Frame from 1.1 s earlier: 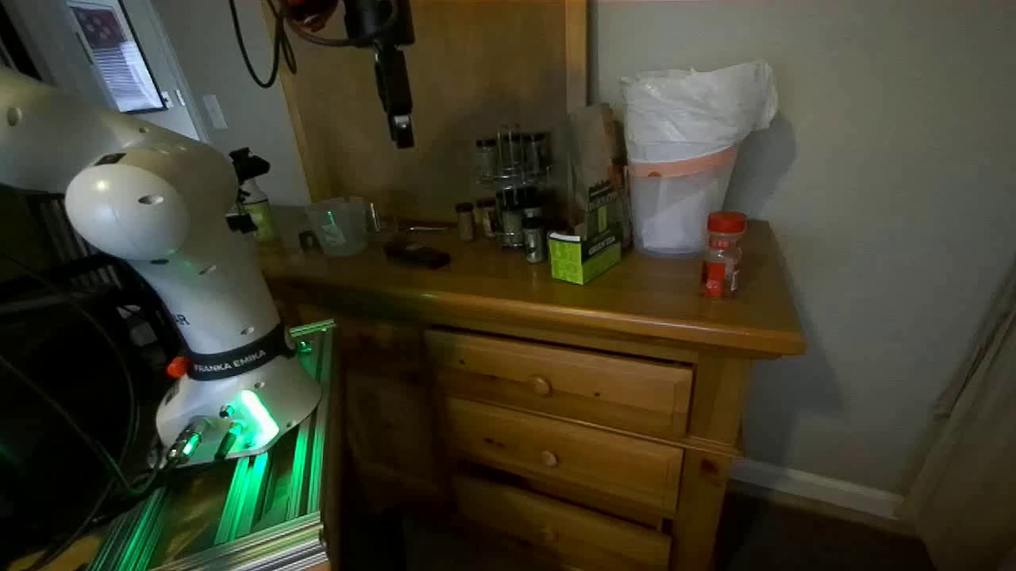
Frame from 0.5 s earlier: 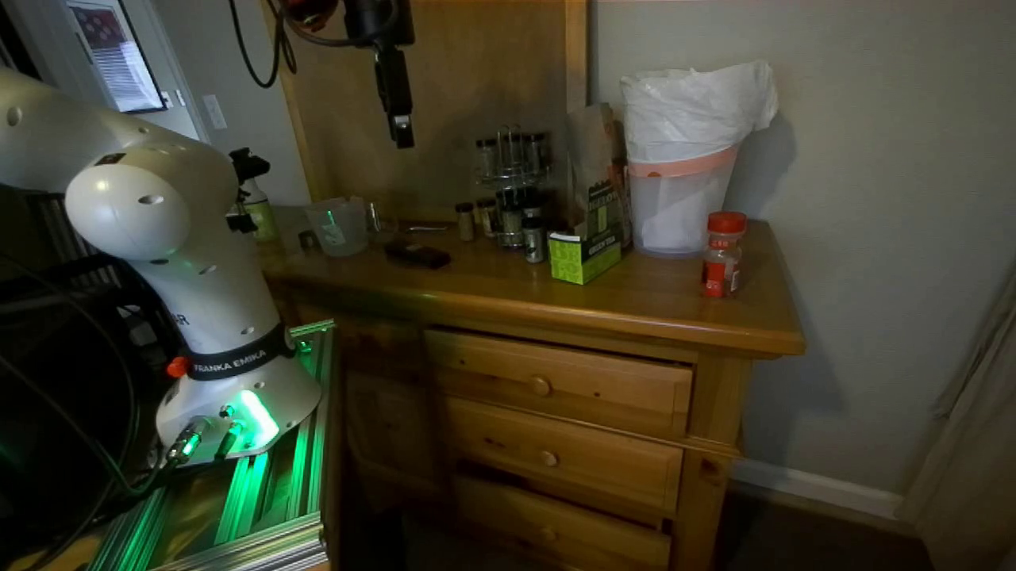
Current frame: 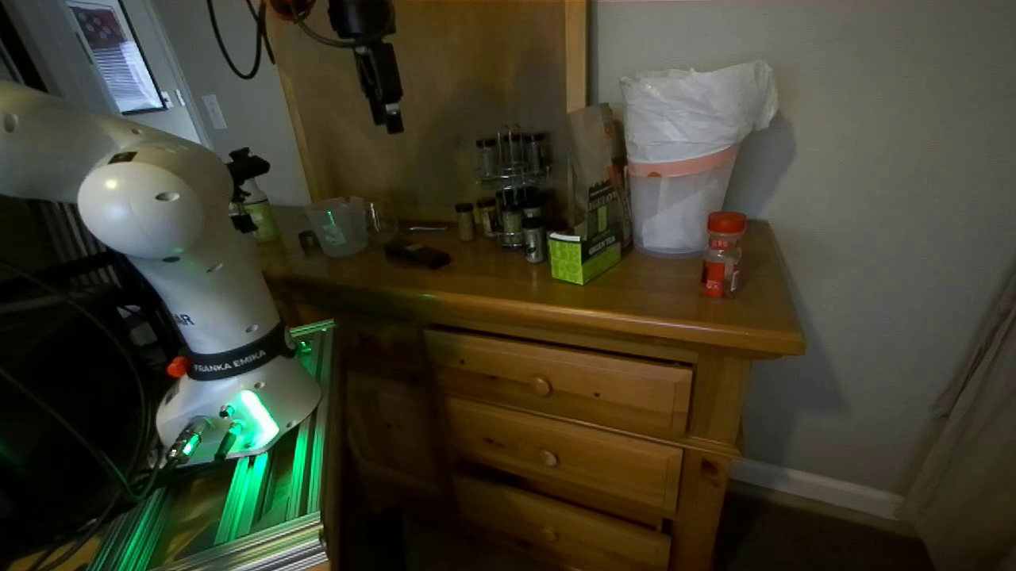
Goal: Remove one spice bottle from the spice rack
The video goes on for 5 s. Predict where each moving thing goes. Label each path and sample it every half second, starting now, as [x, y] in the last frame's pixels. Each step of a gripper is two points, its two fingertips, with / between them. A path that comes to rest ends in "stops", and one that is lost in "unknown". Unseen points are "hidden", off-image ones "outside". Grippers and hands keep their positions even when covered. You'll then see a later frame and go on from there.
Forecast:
gripper: [396, 131]/[383, 125] [355, 100]/[332, 97] [349, 84]/[330, 83] [354, 88]/[337, 86] [396, 95]/[381, 96] [443, 99]/[425, 103] [457, 108]/[436, 112] [483, 132]/[458, 135] [493, 129]/[469, 133] [498, 136]/[476, 141] [495, 146]/[480, 149]

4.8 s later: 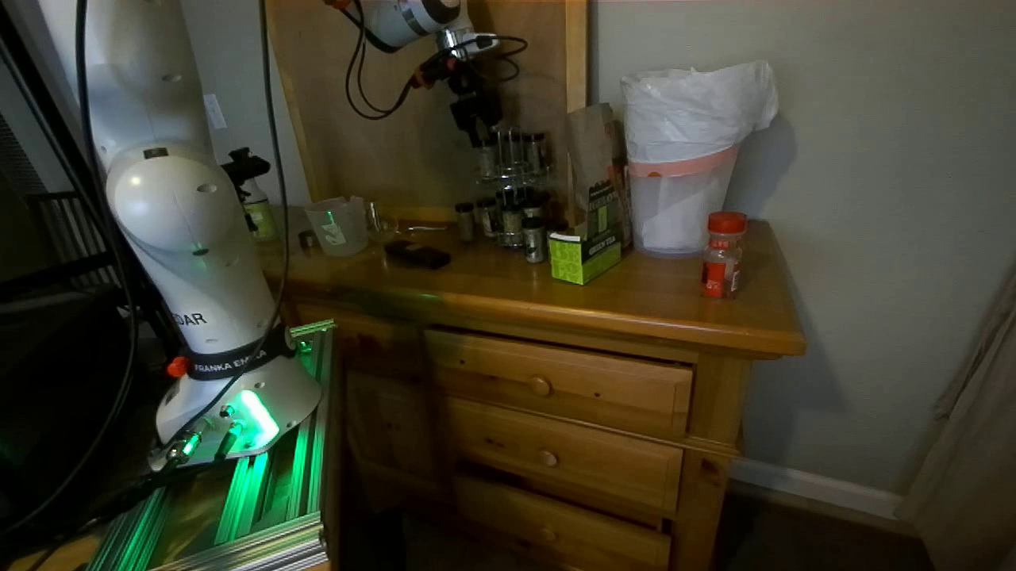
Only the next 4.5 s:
glass spice bottle with black cap: [487, 159] [486, 157] [471, 138] [453, 140] [432, 155] [411, 171] [423, 193] [437, 210] [443, 218] [444, 219]
gripper: [496, 143]/[478, 146] [494, 147]/[482, 150] [488, 131]/[477, 134] [442, 117]/[429, 117] [409, 151]/[397, 151] [412, 160]/[400, 160] [433, 190]/[422, 189] [445, 203]/[434, 201] [452, 210]/[442, 209] [461, 203]/[445, 201]

